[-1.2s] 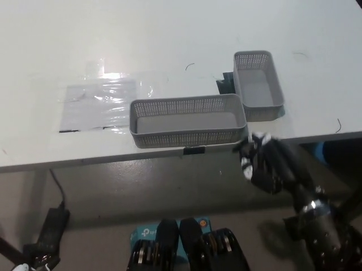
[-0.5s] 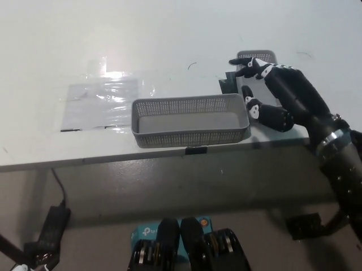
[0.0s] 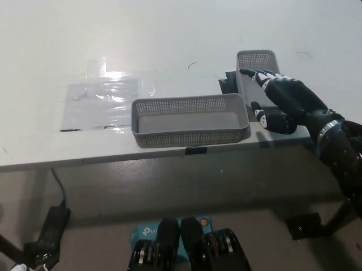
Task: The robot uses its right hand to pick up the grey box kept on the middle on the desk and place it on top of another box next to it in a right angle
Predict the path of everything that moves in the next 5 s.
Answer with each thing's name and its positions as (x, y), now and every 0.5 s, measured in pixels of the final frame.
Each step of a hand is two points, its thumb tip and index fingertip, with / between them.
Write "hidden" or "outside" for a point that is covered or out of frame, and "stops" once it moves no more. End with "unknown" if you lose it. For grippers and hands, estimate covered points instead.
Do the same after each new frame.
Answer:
small grey perforated basket: (260, 86) (260, 86) (263, 86) (258, 85) (264, 79) (282, 75) (279, 85) (285, 82) (283, 59) (239, 71) (203, 96)
right robot hand: (253, 103)/(240, 71) (263, 115)/(249, 86) (267, 119)/(253, 93) (262, 117)/(246, 95) (259, 112)/(247, 97) (267, 111)/(257, 97) (260, 116)/(254, 100) (263, 110)/(265, 91) (263, 92)/(266, 69) (226, 108)/(222, 87) (196, 132)/(189, 116)

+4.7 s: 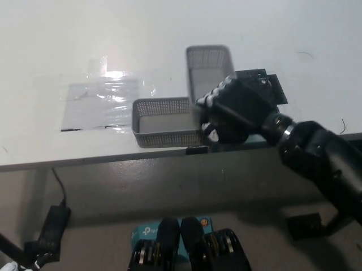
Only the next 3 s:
small grey perforated basket: (212, 86) (196, 102) (193, 96) (177, 97) (171, 98) stops
right robot hand: (204, 124)/(197, 105) (191, 138)/(183, 123) (189, 135)/(182, 120) (185, 132)/(160, 108) (185, 133)/(150, 108) (205, 132)/(177, 119) (231, 127)/(219, 129)

